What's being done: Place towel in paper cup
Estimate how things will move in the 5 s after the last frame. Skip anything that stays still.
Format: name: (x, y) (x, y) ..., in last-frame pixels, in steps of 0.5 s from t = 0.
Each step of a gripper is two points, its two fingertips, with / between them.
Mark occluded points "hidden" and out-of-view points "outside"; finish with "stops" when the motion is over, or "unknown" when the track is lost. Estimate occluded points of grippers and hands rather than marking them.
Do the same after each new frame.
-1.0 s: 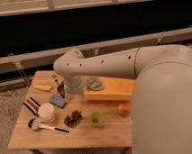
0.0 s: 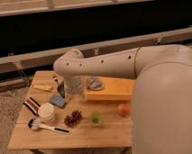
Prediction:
grey-blue towel: (94, 84) (94, 84) (94, 84) (94, 84) (94, 84) (94, 84) (94, 84) (94, 84) (92, 85) (90, 84) (87, 83)
robot's right gripper: (68, 101)/(87, 99) (68, 101)/(87, 99) (69, 100)/(87, 98) (76, 90)/(92, 87) (82, 82)/(97, 79) (84, 81)/(98, 78) (89, 77)/(102, 75) (88, 79)/(101, 77) (92, 81)/(96, 80) (92, 81)/(93, 81) (89, 77)/(90, 76)

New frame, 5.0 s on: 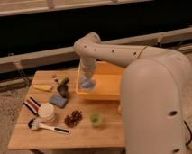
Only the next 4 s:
grey-blue towel: (87, 83) (77, 87) (67, 91) (58, 95) (51, 101) (50, 104) (48, 106) stops
robot's right gripper: (89, 77)/(90, 76) (81, 76)/(82, 76) (71, 80)/(72, 79) (60, 88)/(61, 88) (53, 94)/(54, 93) (46, 98)/(53, 94) (38, 106)/(56, 94) (37, 106)/(57, 93) (39, 103)/(58, 90)

